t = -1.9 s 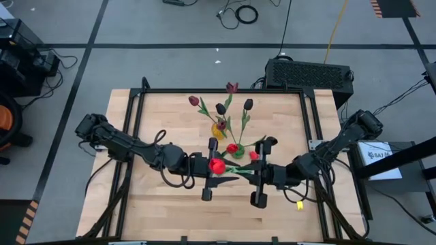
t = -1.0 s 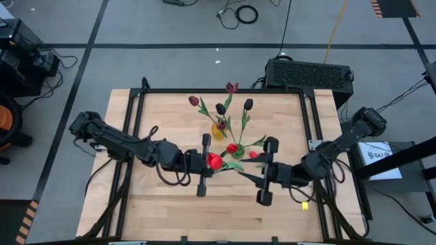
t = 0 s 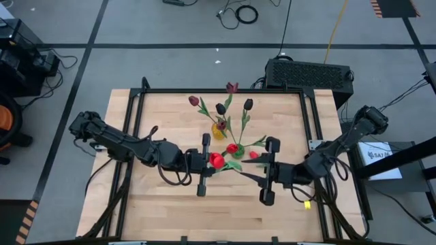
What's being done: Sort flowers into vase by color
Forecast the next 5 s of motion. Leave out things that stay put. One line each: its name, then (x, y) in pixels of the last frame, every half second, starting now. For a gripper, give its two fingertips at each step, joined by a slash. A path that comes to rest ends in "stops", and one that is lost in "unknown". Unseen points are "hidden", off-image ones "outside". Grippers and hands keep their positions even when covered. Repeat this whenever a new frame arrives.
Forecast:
red tulip: (223, 163) (223, 162) (225, 161) (228, 160) (220, 157) (198, 150) (191, 146) (193, 143) (199, 146) (204, 145) (206, 144)
robot's left gripper: (233, 167)/(233, 167) (233, 168)/(233, 168) (235, 165)/(235, 166) (235, 168)/(235, 168) (226, 167)/(226, 168) (200, 161)/(200, 161) (201, 148)/(201, 148) (201, 148)/(201, 148) (207, 153)/(208, 154) (209, 154)/(210, 156) (206, 151)/(209, 161)
robot's right gripper: (241, 172)/(242, 162) (239, 160)/(239, 159) (240, 158)/(240, 158) (242, 148)/(244, 144) (247, 151)/(250, 144) (257, 164)/(260, 158) (257, 163)/(260, 156) (257, 162)/(261, 156) (257, 162)/(261, 156) (257, 162)/(261, 156) (260, 159)/(264, 153)

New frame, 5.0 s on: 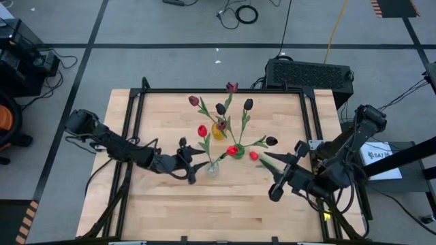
red tulip: (268, 164) (268, 164) (268, 164) (268, 164) (268, 164) (268, 164) (268, 164) (268, 164) (268, 164) (267, 165) (258, 185)
robot's left gripper: (206, 151)/(209, 161) (198, 158)/(200, 169) (195, 161)/(196, 173) stops
robot's right gripper: (260, 159)/(264, 153) (281, 173)/(284, 167) (269, 183)/(271, 177) (277, 173)/(279, 168) (281, 176)/(283, 172) (280, 177)/(281, 175) (280, 178)/(280, 178) (280, 174)/(281, 172) (281, 173)/(283, 170) (282, 173)/(282, 172) (276, 187)/(276, 187)

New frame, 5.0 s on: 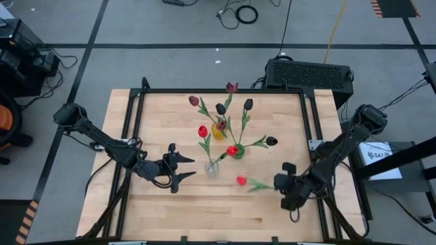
red tulip: (258, 185) (238, 191) (240, 151) (225, 152) (215, 161) (210, 166) (201, 167) (190, 168) (192, 164) (193, 159) (194, 159)
robot's left gripper: (195, 161)/(196, 173) (192, 167)/(191, 180) (192, 153)/(192, 167) (217, 154)/(217, 170) (222, 159)/(221, 174) (222, 165)/(221, 174) (214, 166)/(214, 167) (201, 170)/(201, 172) (204, 161)/(204, 163) stops
robot's right gripper: (276, 187)/(276, 187) (254, 192)/(254, 192) (238, 161)/(238, 161) (227, 158)/(227, 158) (218, 168)/(218, 168) (218, 168)/(218, 168) (219, 170)/(219, 164) (230, 169)/(230, 159) stops

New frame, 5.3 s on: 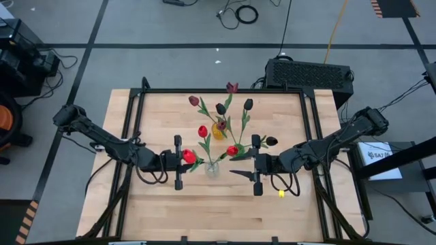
red tulip: (195, 159) (196, 159) (196, 159) (195, 159) (196, 159) (199, 157) (204, 157) (205, 160) stops
red tulip: (226, 154) (226, 154) (226, 154) (228, 153) (232, 148) stops
robot's left gripper: (204, 161)/(204, 162) (205, 162)/(205, 163) (205, 162)/(205, 163) (205, 160)/(205, 161) (205, 160)/(205, 162) (207, 158)/(207, 159) (211, 155)/(212, 159) (205, 149)/(207, 162) (193, 149)/(194, 164) (186, 148)/(187, 153) (185, 146)/(185, 147)
robot's right gripper: (230, 170)/(230, 160) (230, 170)/(230, 160) (230, 170)/(230, 160) (230, 170)/(230, 160) (230, 170)/(230, 160) (230, 170)/(230, 160) (230, 170)/(230, 160) (230, 170)/(230, 160) (241, 169)/(240, 159) (279, 179)/(278, 179) (273, 184)/(273, 184)

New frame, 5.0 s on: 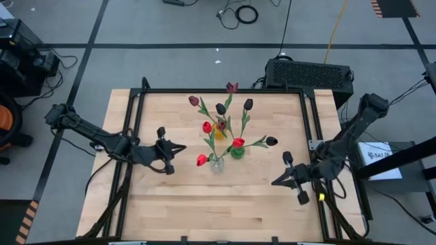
robot's left gripper: (185, 146)/(185, 147) (192, 150)/(192, 150) (188, 150)/(188, 150) (183, 151)/(183, 152) (178, 151)/(178, 151) (177, 148)/(177, 148) (176, 145)/(176, 145) (173, 141)/(173, 142) stops
robot's right gripper: (273, 184)/(273, 184) (266, 174)/(266, 174) (262, 167)/(262, 167) (263, 167)/(263, 167) (265, 166)/(265, 166) (273, 163)/(273, 163) (279, 160)/(279, 160) (278, 161)/(278, 161) (278, 160)/(278, 160) (276, 155)/(276, 155) (276, 152)/(276, 152)

